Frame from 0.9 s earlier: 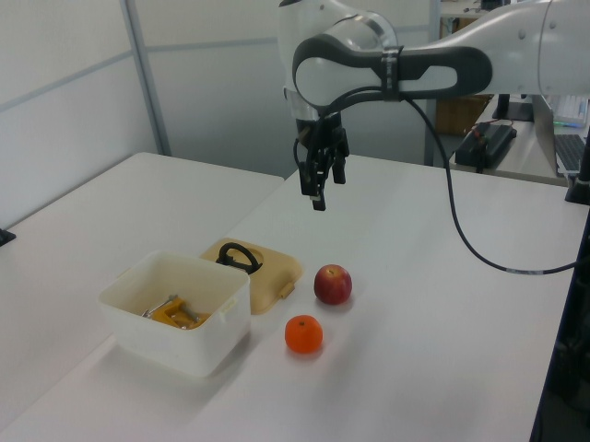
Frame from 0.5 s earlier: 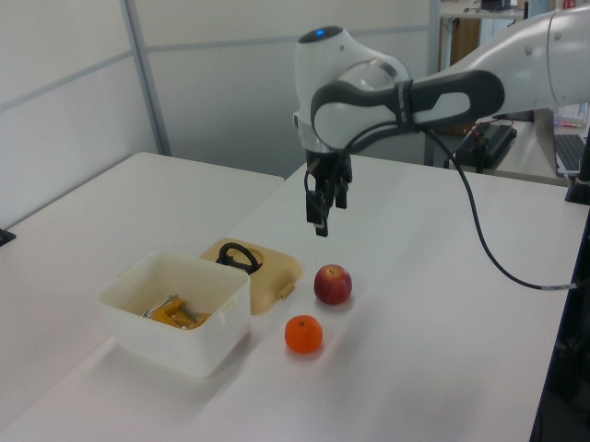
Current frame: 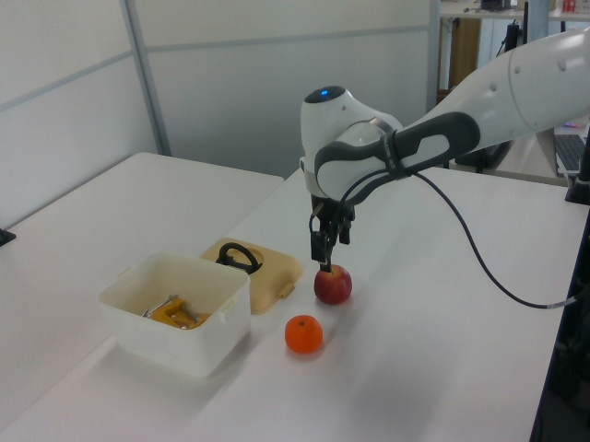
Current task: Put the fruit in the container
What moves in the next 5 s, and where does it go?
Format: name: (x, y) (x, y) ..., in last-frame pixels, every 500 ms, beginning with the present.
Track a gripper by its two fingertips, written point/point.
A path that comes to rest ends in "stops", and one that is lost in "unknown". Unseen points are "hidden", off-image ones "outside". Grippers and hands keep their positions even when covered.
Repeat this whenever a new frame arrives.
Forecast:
red apple: (333, 285) (333, 284) (329, 278) (307, 254) (255, 250) (222, 287) (218, 306) stops
orange: (303, 334) (303, 334) (303, 334) (303, 334) (303, 334) (303, 334) (303, 334) (303, 334) (303, 334) (302, 332) (288, 306)
gripper: (345, 244)/(327, 269) (343, 263)/(327, 289) (345, 269)/(333, 291) (331, 250)/(317, 271) (276, 228)/(254, 244) (236, 256)/(207, 274) (276, 256)/(249, 282) (315, 285)/(298, 316) (321, 309)/(308, 342) (313, 317)/(301, 351) (301, 298)/(290, 322)

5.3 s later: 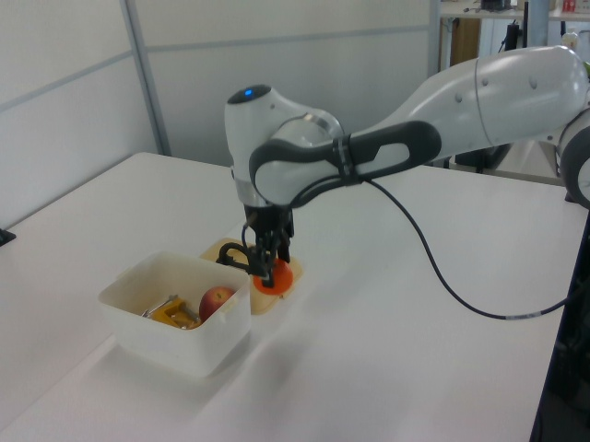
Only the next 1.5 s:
orange: (273, 276) (218, 245) (216, 280) (216, 280)
gripper: (286, 266)/(272, 289) (234, 235)/(213, 253) (249, 231)/(222, 254) (323, 209)/(304, 234)

